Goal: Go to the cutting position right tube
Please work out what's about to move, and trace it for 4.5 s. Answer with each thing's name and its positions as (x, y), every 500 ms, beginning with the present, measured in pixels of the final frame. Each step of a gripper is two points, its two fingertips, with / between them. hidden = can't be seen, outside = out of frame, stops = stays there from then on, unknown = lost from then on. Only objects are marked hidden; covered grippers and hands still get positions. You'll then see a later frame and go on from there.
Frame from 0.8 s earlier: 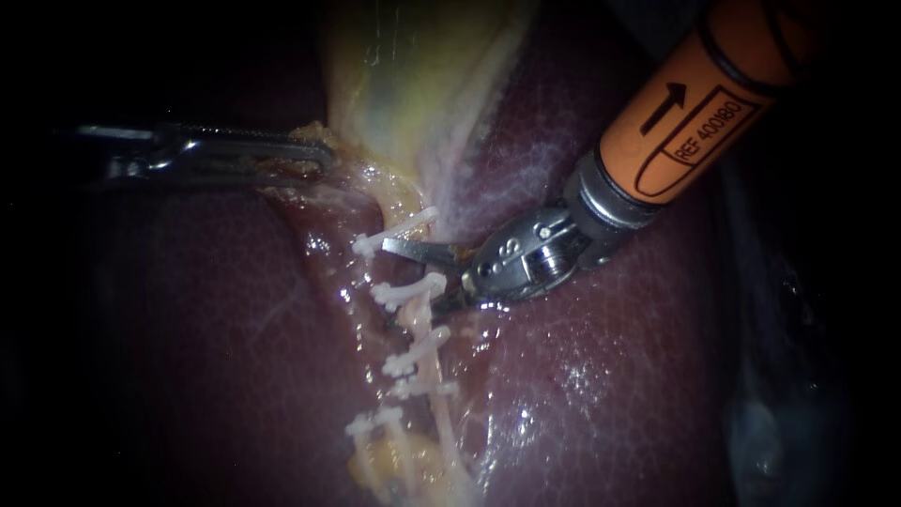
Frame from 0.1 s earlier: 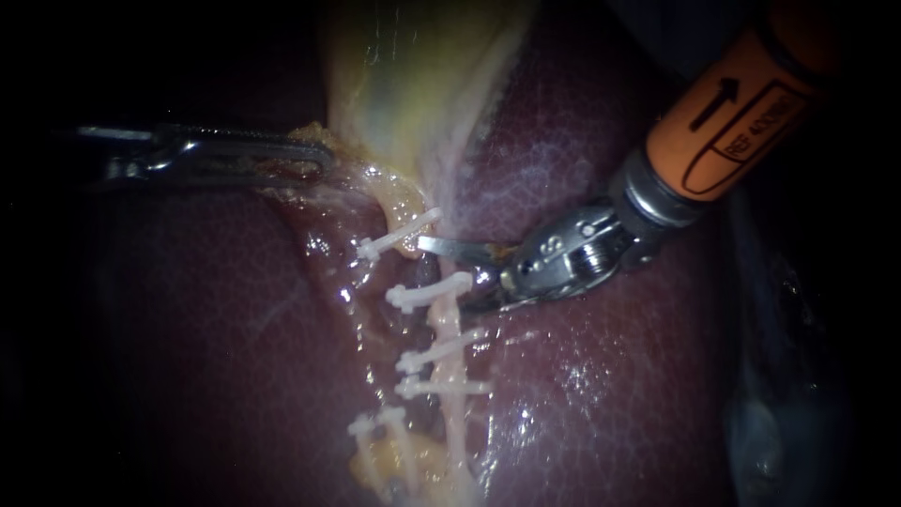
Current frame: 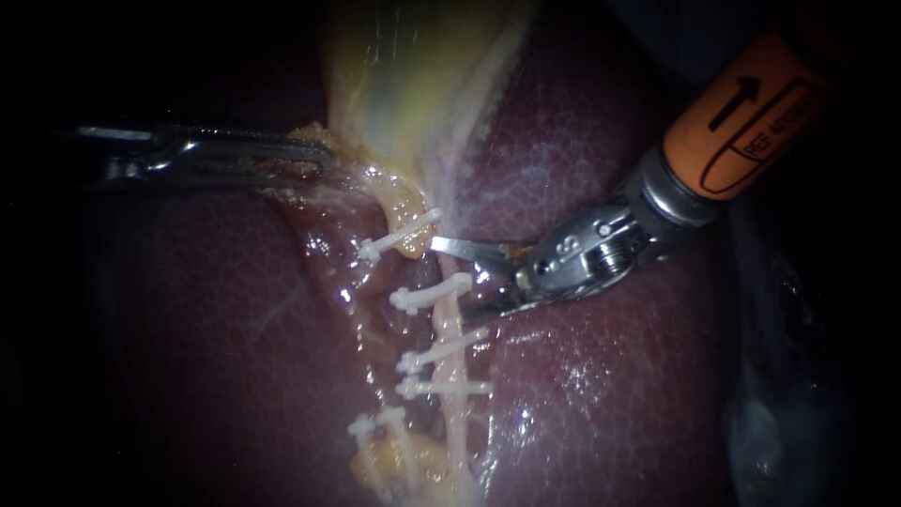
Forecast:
pale pink tube with white clips: (450, 346) (454, 346) (455, 346) (453, 346) (442, 346) (429, 345) (421, 343) (413, 341) stops
right gripper: (432, 242)/(446, 321) (467, 253)/(463, 329) (479, 288)/(475, 347) (464, 299)/(457, 339) (430, 304)/(423, 341) (393, 308)/(387, 346) (364, 307)/(376, 348) (335, 306)/(365, 350) (324, 304)/(357, 345) (318, 301)/(348, 337)

